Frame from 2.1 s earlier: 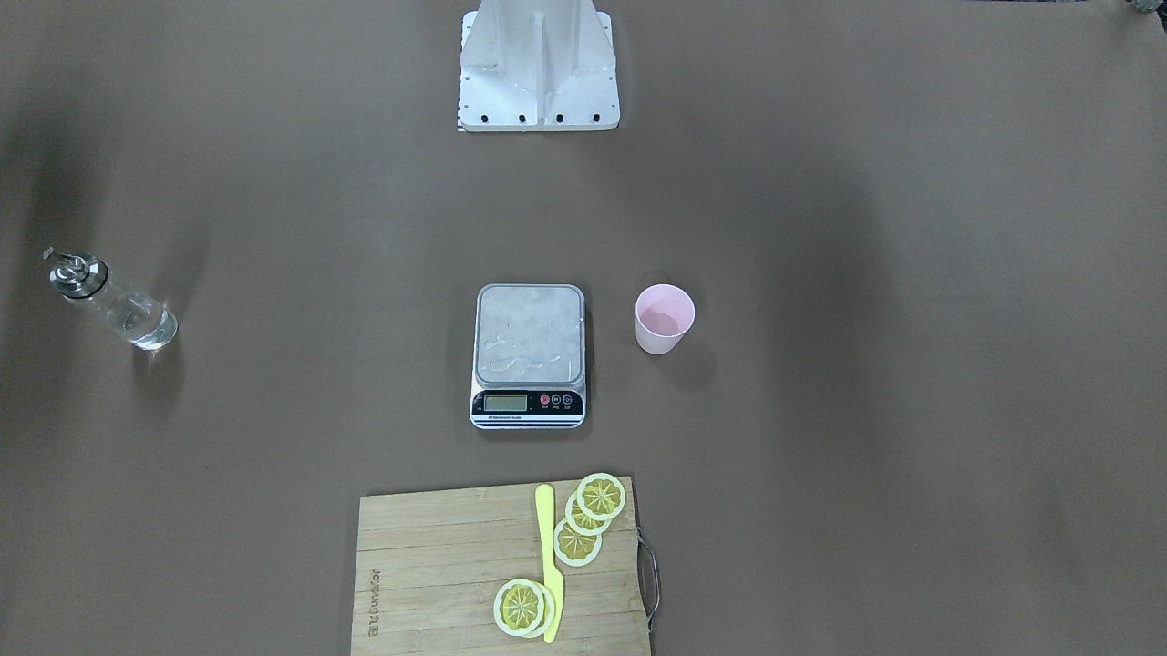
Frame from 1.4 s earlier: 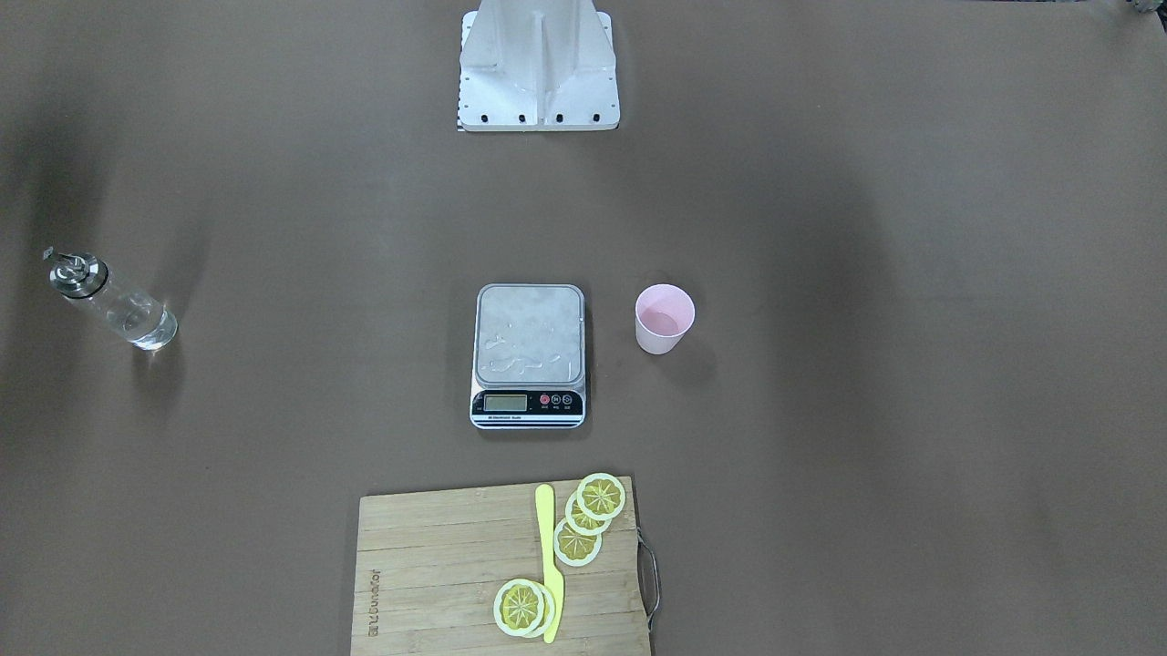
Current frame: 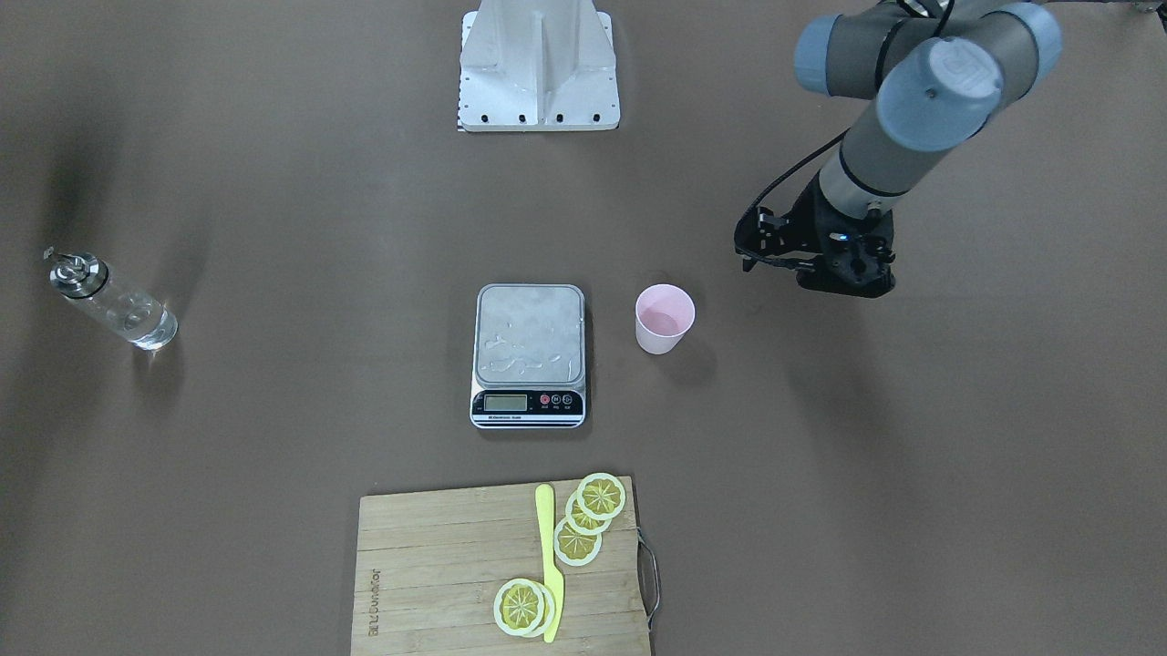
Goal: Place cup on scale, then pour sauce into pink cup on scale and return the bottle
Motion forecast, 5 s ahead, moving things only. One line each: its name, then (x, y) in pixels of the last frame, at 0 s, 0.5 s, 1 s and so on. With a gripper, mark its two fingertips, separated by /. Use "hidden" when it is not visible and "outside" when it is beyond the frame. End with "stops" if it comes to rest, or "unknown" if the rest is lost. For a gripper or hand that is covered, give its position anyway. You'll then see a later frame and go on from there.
pink plastic cup: (664, 319) (664, 319) (664, 319) (664, 319) (664, 318) (639, 318) (594, 320) (549, 322) (537, 320) stops
robot's left gripper: (822, 275)/(754, 264) (752, 287)/(688, 279) (735, 302)/(674, 297) (725, 307)/(668, 302) (701, 308)/(676, 307) (659, 304)/(658, 304) (596, 313)/(595, 313) (570, 310)/(568, 311) (558, 300)/(557, 300) (564, 302)/(547, 302) (614, 296)/(541, 297)

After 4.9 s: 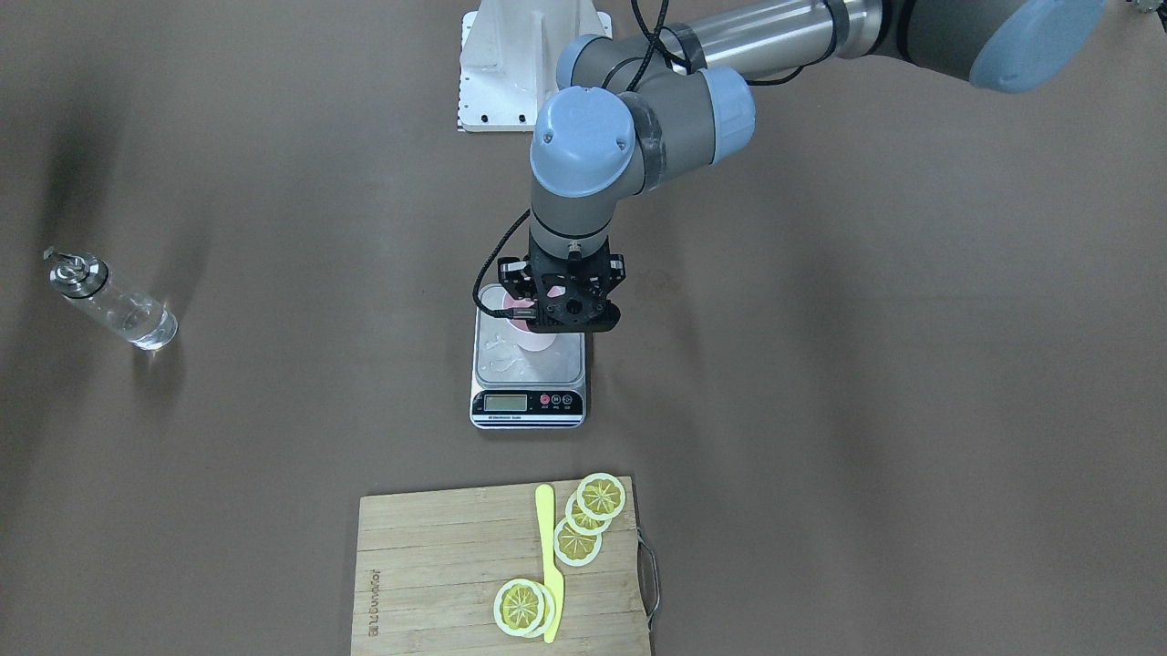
robot's left gripper: (590, 304)/(535, 304) (669, 271)/(594, 272) (711, 264)/(634, 268) (794, 244)/(710, 248) (822, 243)/(736, 247) (830, 246)/(744, 250) (833, 249)/(747, 254) stops
robot's right gripper: outside outside outside outside (2, 223)/outside (1, 237)/outside (27, 256)/outside (82, 251)/(27, 297) (110, 248)/(59, 294) (125, 263)/(71, 308) (135, 273)/(82, 318)

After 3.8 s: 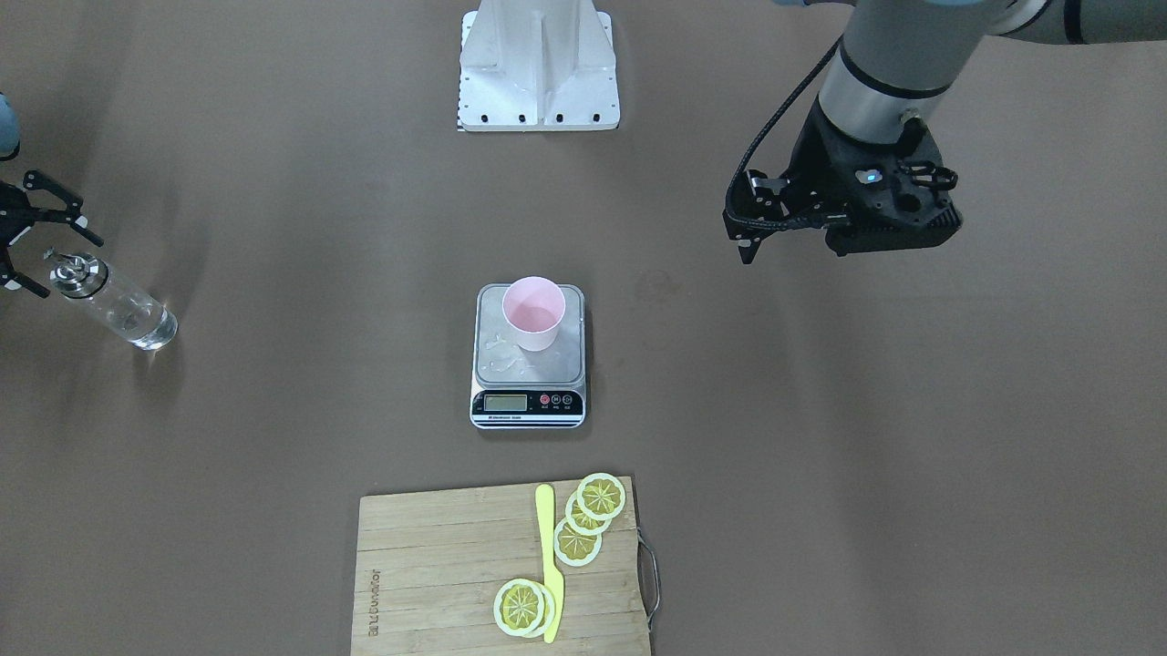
clear glass bottle with metal spout: (117, 304) (117, 304) (117, 304) (117, 304) (117, 304) (117, 304) (117, 304) (117, 304) (121, 308) (129, 315) (137, 322)
robot's left gripper: (834, 250)/(747, 255) (835, 251)/(749, 256) (838, 251)/(751, 256) (841, 252)/(754, 259) (841, 254)/(754, 260) (842, 255)/(755, 262) (846, 256)/(758, 264) (848, 258)/(761, 266) (850, 256)/(763, 265) (851, 255)/(764, 264) (861, 257)/(773, 267)
robot's right gripper: (99, 248)/(48, 294) (119, 256)/(67, 301) (129, 268)/(74, 313) (141, 279)/(89, 325) (148, 284)/(96, 331) (151, 289)/(98, 335) (153, 291)/(102, 335) (155, 293)/(108, 336) (162, 298)/(119, 337) (169, 304)/(131, 340) (181, 321)/(141, 357)

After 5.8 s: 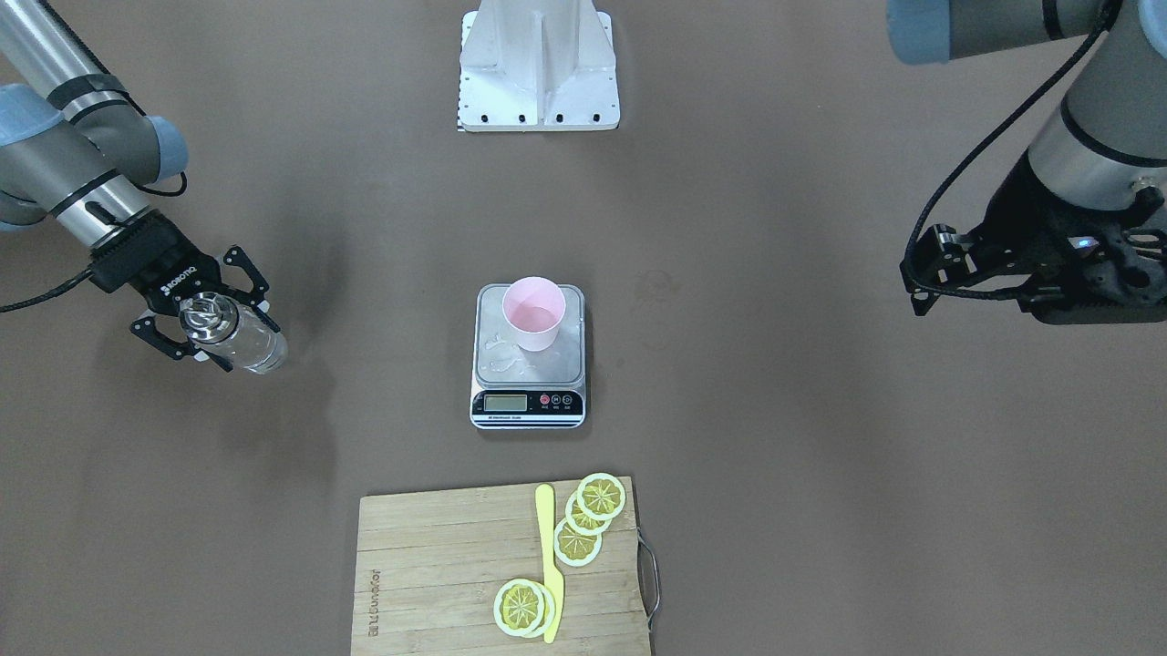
clear glass bottle with metal spout: (235, 335) (310, 304) (358, 292) (390, 292) (421, 292) (427, 289) (412, 285) stops
robot's left gripper: (1014, 304)/(916, 306) (1086, 329)/(987, 326) (1140, 354)/(1043, 348) (1162, 377)/(1078, 363) (1165, 374)/(1085, 360) (1165, 373)/(1086, 359) outside/(1087, 359) outside/(1088, 351) stops
robot's right gripper: (272, 336)/(229, 370) (326, 309)/(284, 340) (397, 288)/(359, 315) (424, 284)/(390, 306) (434, 297)/(402, 316) (425, 296)/(396, 316) (407, 290)/(381, 310) (390, 285)/(369, 306) (391, 289)/(375, 312) stops

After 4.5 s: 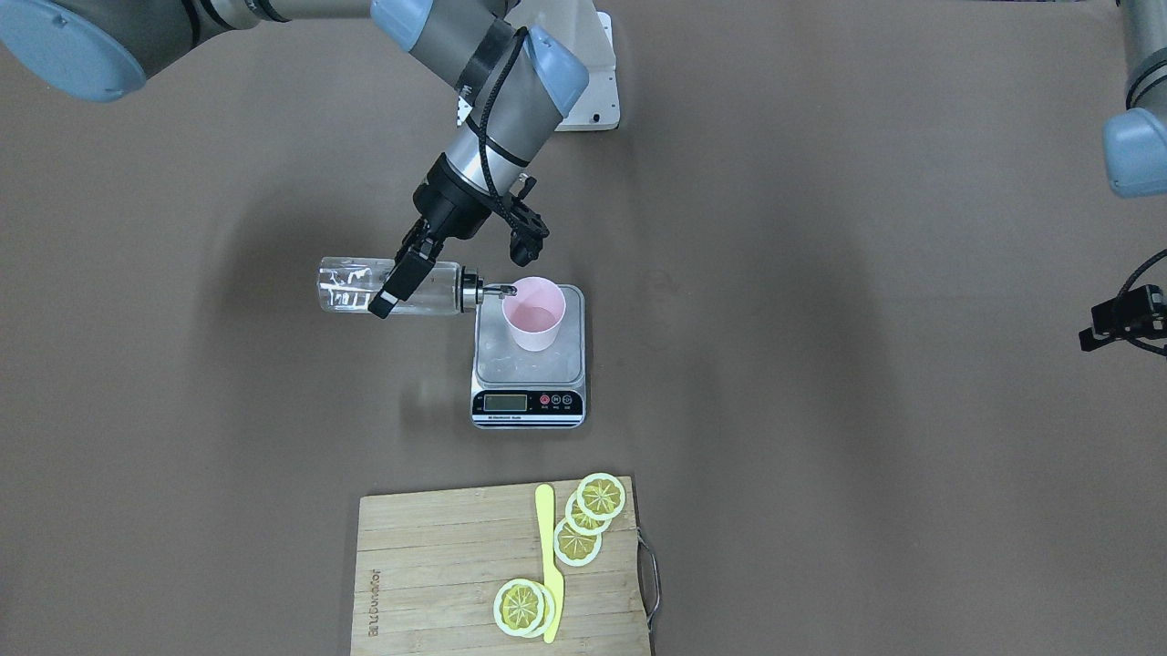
clear glass bottle with metal spout: (403, 286) (404, 288) (404, 289) (406, 289) (403, 287) (373, 287) (291, 293) (208, 298) (154, 308) (128, 322) (102, 336)
robot's right gripper: (386, 290)/(374, 315) (381, 290)/(377, 317) (379, 291)/(380, 320) (376, 290)/(380, 321) (381, 291)/(378, 318) (382, 289)/(362, 311) (326, 288)/(283, 313) (244, 306)/(187, 328) (197, 322)/(137, 343) (158, 352)/(103, 375) (139, 349)/(85, 372)

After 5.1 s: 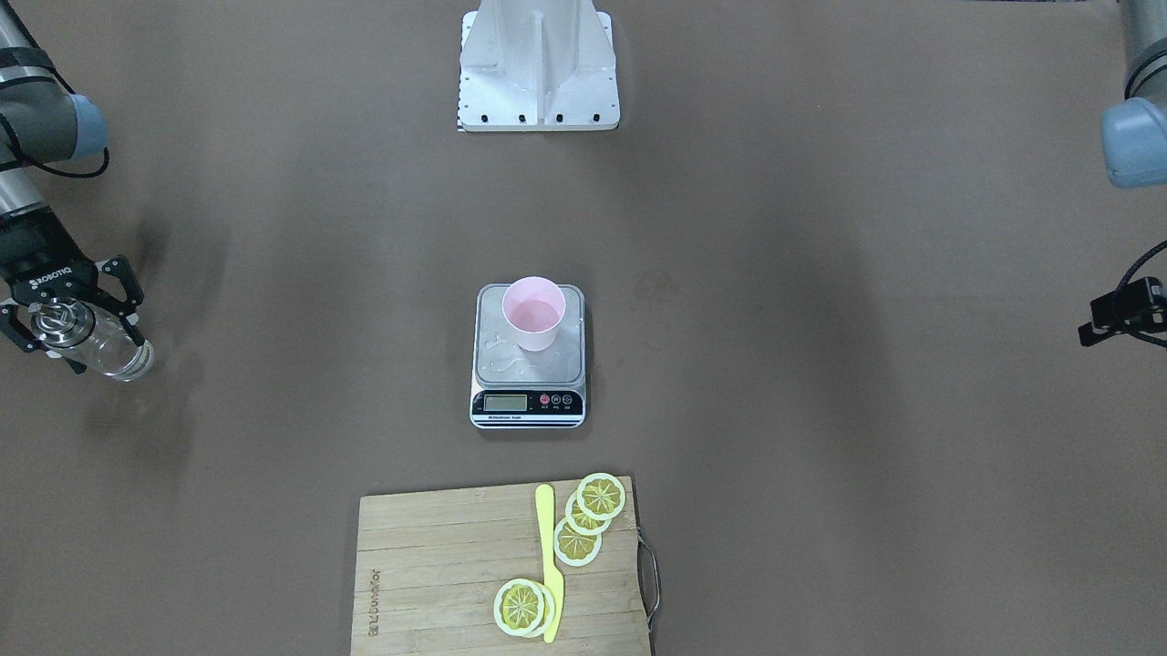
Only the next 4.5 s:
clear glass bottle with metal spout: (95, 341) (99, 335) (102, 329) (105, 324) (108, 321) stops
robot's left gripper: outside/(1086, 340) outside/(1087, 339) outside/(1088, 338) outside/(1087, 337) outside/(1087, 335) outside/(1096, 333) outside outside stops
robot's right gripper: (137, 348)/(84, 371) (141, 343)/(89, 367) (148, 337)/(98, 362) (141, 310)/(72, 346) (91, 264)/(23, 301) outside outside outside outside outside

